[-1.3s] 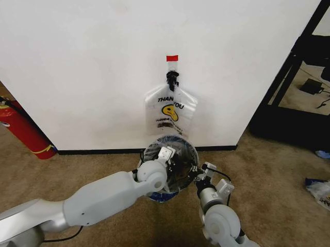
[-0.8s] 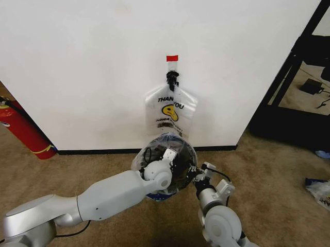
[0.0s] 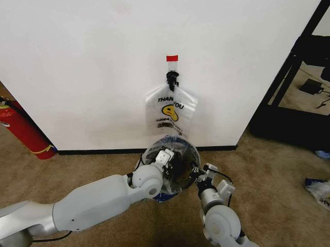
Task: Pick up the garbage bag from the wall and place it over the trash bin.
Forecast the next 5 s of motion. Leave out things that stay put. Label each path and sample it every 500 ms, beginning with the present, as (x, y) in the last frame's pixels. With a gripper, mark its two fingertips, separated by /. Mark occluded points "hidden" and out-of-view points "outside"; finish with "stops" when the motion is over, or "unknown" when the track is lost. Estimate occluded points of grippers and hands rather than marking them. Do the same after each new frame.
clear plastic garbage bag with blue handles: (169, 167) (169, 167) (169, 166) (171, 165) (178, 160) (183, 158) (185, 157) (186, 156) (183, 157) (181, 159) (179, 162)
red trash bin: (171, 168) (171, 167) (171, 167) (173, 165) (180, 161) (184, 159) (187, 157) (188, 157) (185, 158) (183, 160) (180, 162)
robot's left gripper: (169, 160)/(169, 160) (167, 168)/(167, 168) (171, 169)/(171, 170) (176, 158)/(176, 158) (163, 146)/(172, 148) (134, 153)/(149, 152) (149, 172)/(160, 168) (159, 174)/(165, 174) (160, 174)/(160, 174) (157, 176)/(157, 176) (158, 176)/(158, 176)
robot's right gripper: (193, 161)/(193, 161) (192, 162)/(192, 162) (192, 161)/(192, 160) (194, 161)/(194, 161) (200, 159)/(200, 159) (207, 159)/(206, 159) (209, 158)/(209, 158) (210, 158)/(210, 158) (207, 158)/(207, 158) (202, 162)/(202, 162) (200, 164)/(200, 164)

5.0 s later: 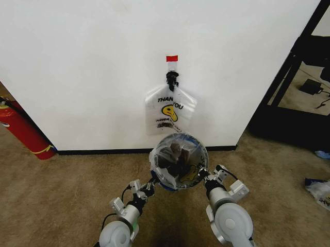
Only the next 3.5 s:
clear plastic garbage bag with blue handles: (179, 162) (180, 163) (180, 168) (176, 176) (171, 175) (168, 174) stops
red trash bin: (180, 162) (182, 163) (181, 168) (177, 176) (172, 176) (169, 176) stops
robot's left gripper: (158, 176)/(158, 176) (158, 181)/(165, 183) (142, 182)/(159, 185) (121, 166)/(139, 165) (119, 165)/(138, 163) (122, 167)/(140, 164) (114, 164)/(133, 161) (94, 162)/(117, 160)
robot's right gripper: (200, 164)/(200, 164) (202, 164)/(202, 164) (205, 166)/(205, 166) (199, 177)/(198, 177) (192, 174)/(192, 173) (193, 177)/(188, 172) (212, 168)/(198, 159) (267, 172)/(238, 168)

